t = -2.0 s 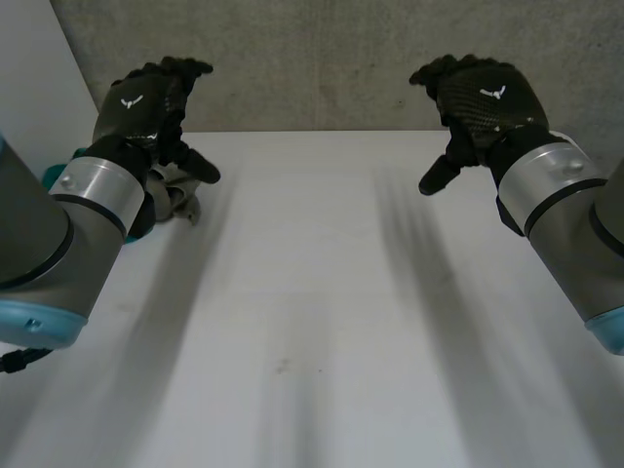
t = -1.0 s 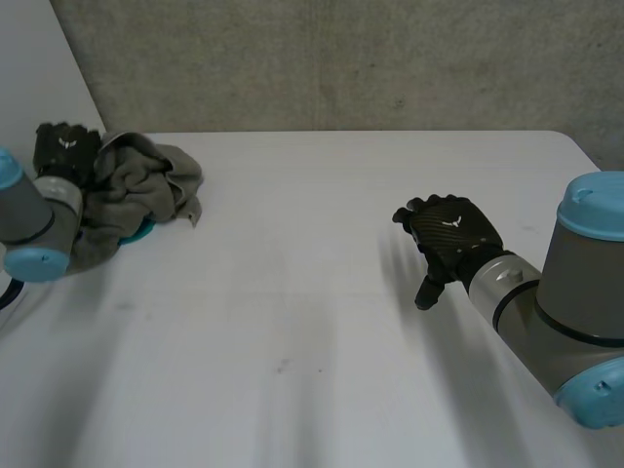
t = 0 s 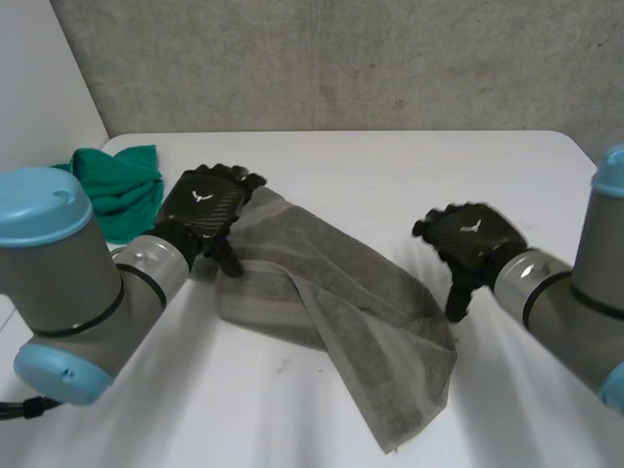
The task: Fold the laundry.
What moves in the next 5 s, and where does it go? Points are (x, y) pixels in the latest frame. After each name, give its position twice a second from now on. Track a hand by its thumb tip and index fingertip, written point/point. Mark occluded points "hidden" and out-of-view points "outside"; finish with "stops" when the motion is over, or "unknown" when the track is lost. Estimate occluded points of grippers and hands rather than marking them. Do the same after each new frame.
grey towel: (336, 302) (336, 302) (336, 302) (343, 296) (360, 281) (377, 266) (382, 269) (382, 270) (363, 249) (339, 222) (315, 195)
left robot hand: (237, 272)/(263, 181) (266, 258)/(294, 167) (295, 244)/(325, 154) (292, 241)/(321, 151) (243, 254)/(267, 167) (193, 267)/(213, 182) (190, 270)/(211, 206) (204, 262)/(221, 225) (200, 221)/(215, 189) (191, 173)/(205, 141) (183, 125)/(194, 93)
right robot hand: (453, 317)/(414, 232) (466, 311)/(432, 223) (478, 304)/(450, 213) (493, 294)/(470, 210) (513, 277)/(492, 216) (532, 261)/(513, 221) (470, 252)/(432, 187) (439, 267)/(398, 199) (437, 274)/(400, 217) (440, 278)/(405, 233) (443, 282)/(411, 249)

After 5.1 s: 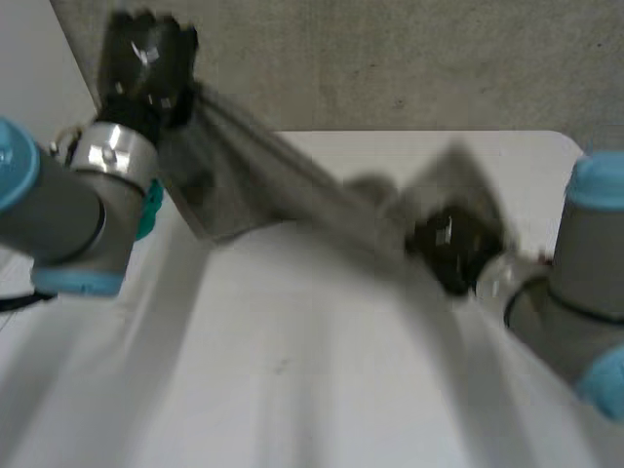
grey towel: (310, 190) (329, 249) (336, 273) (336, 268) (352, 289) (355, 303) (266, 209) (244, 204) (222, 214) (214, 210) (296, 247)
left robot hand: (181, 115)/(192, 83) (193, 193)/(207, 159) (196, 226)/(210, 190) (188, 225)/(203, 188) (185, 242)/(200, 210) (182, 248)/(197, 222) (167, 157)/(180, 122) (175, 186)/(195, 137) (143, 156)/(165, 94) (82, 114)/(97, 49) (133, 185)/(148, 141)
right robot hand: (444, 283)/(412, 253) (436, 276)/(403, 225) (434, 278)/(413, 225) (435, 249)/(423, 215) (472, 249)/(452, 225) (516, 260)/(485, 234) (510, 162)/(490, 128) (420, 251)/(387, 169) (329, 237)/(306, 174) (374, 163)/(360, 138) (484, 196)/(455, 171)

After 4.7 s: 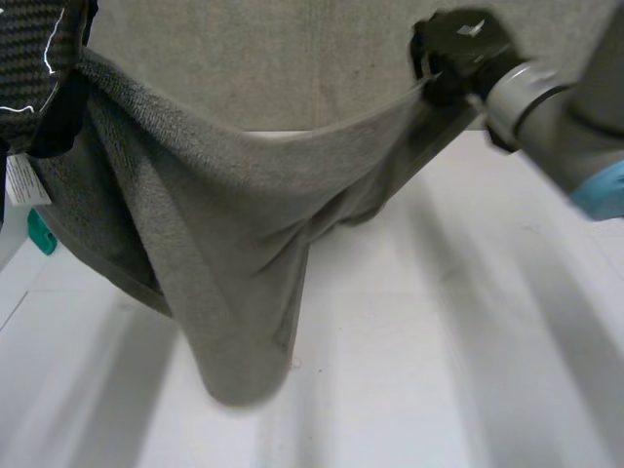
grey towel: (229, 200) (341, 279) (331, 156) (335, 222) (336, 258) (343, 261) (343, 265) (343, 269) (342, 299) (347, 296) (350, 280)
left robot hand: (68, 115)/(83, 54) (175, 232)/(192, 200) (173, 54)/(183, 21) (173, 208)/(187, 177) (171, 289)/(186, 255) (175, 265)/(190, 235) (169, 293)/(186, 261) (162, 320)/(181, 288) (133, 362)/(160, 329) (154, 303)/(177, 272) (192, 247)/(210, 201)
right robot hand: (434, 97)/(420, 77) (517, 262)/(478, 234) (497, 64)/(484, 41) (492, 225)/(471, 199) (484, 309)/(474, 280) (477, 369)/(454, 314) (493, 347)/(473, 307) (510, 326)/(493, 299) (566, 351)/(536, 329) (552, 296)/(524, 273) (509, 241)/(487, 191)

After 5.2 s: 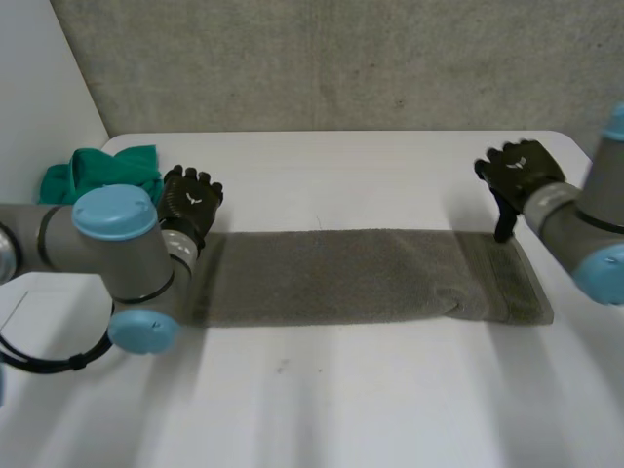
grey towel: (349, 278) (349, 278) (349, 278) (349, 278) (349, 278) (353, 275) (424, 288) (383, 292) (362, 295) (347, 298) (332, 302)
left robot hand: (200, 246)/(218, 189) (199, 267)/(220, 200) (198, 288)/(221, 211) (198, 289)/(221, 211) (198, 290)/(222, 212) (198, 291)/(222, 213) (193, 280)/(217, 200) (204, 280)/(230, 198) (228, 297)/(250, 215) (254, 319)/(272, 237) (280, 341)/(294, 259)
right robot hand: (501, 238)/(479, 171) (534, 273)/(517, 231) (567, 309)/(555, 292) (554, 331)/(527, 264) (529, 322)/(512, 281) (556, 289)/(545, 268) (537, 216)/(512, 179) (459, 291)/(420, 224) (428, 313)/(390, 241) (409, 321)/(375, 251) (390, 329)/(361, 260)

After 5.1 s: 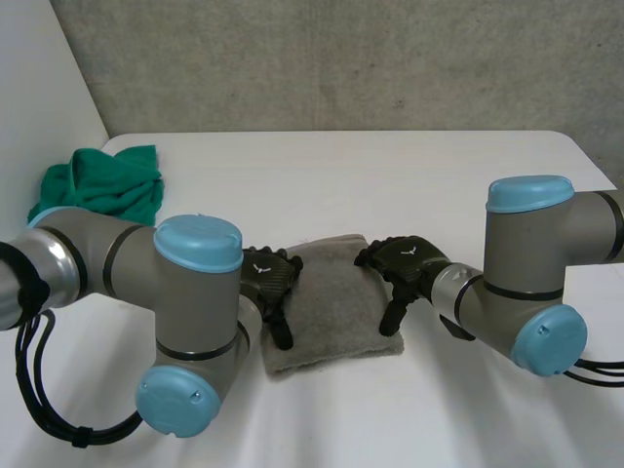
grey towel: (329, 302) (329, 302) (326, 301) (368, 273) (484, 205) (554, 197) (566, 200) stops
green towel: (99, 195) (99, 195) (99, 195) (99, 195) (99, 195) (99, 195) (99, 195) (99, 195) (101, 193) (168, 226) (269, 281)
left robot hand: (286, 345)/(298, 263) (296, 277)/(332, 178) (304, 250)/(351, 138) (301, 254)/(347, 145) (301, 262)/(345, 157) (301, 271)/(342, 172) (232, 251)/(267, 166) (145, 224)/(174, 156) (100, 208)/(120, 164) (190, 259)/(213, 207) (289, 329)/(328, 243)
right robot hand: (386, 331)/(358, 262) (396, 326)/(372, 246) (372, 356)/(357, 286) (405, 307)/(395, 260) (522, 220)/(516, 186) (596, 215)/(598, 173) (540, 252)/(528, 192) (453, 293)/(422, 216) (418, 323)/(376, 235) (455, 320)/(420, 229) (463, 298)/(435, 215)

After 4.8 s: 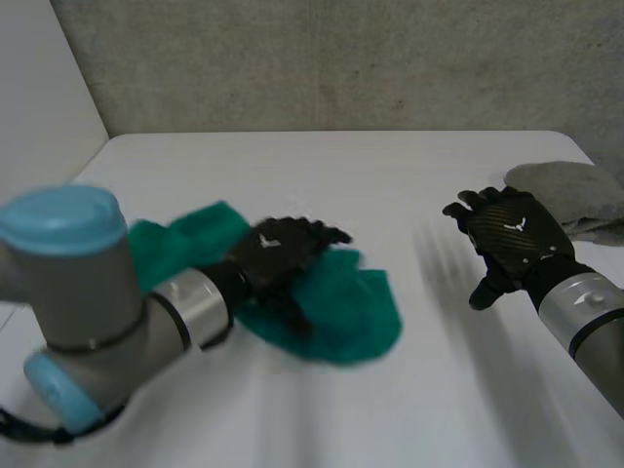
green towel: (265, 279) (274, 283) (282, 288) (291, 292) (287, 117) (305, 238) (316, 250) (314, 251) (313, 246) (317, 241) (317, 240)
left robot hand: (306, 333)/(349, 239) (264, 321)/(297, 249) (222, 309)/(245, 259) (179, 296)/(193, 269) (117, 55)/(129, 49) (191, 278)/(204, 247) (184, 291)/(198, 259) (185, 291)/(197, 255) (188, 299)/(199, 252) (181, 320)/(193, 271) (176, 298)/(187, 268)
right robot hand: (476, 303)/(446, 211) (445, 291)/(418, 221) (413, 279)/(390, 232) (382, 267)/(363, 243) (436, 60)/(417, 54) (430, 303)/(404, 263) (451, 308)/(433, 249) (431, 308)/(421, 271) (432, 287)/(425, 264) (463, 266)/(452, 243) (470, 273)/(457, 249)

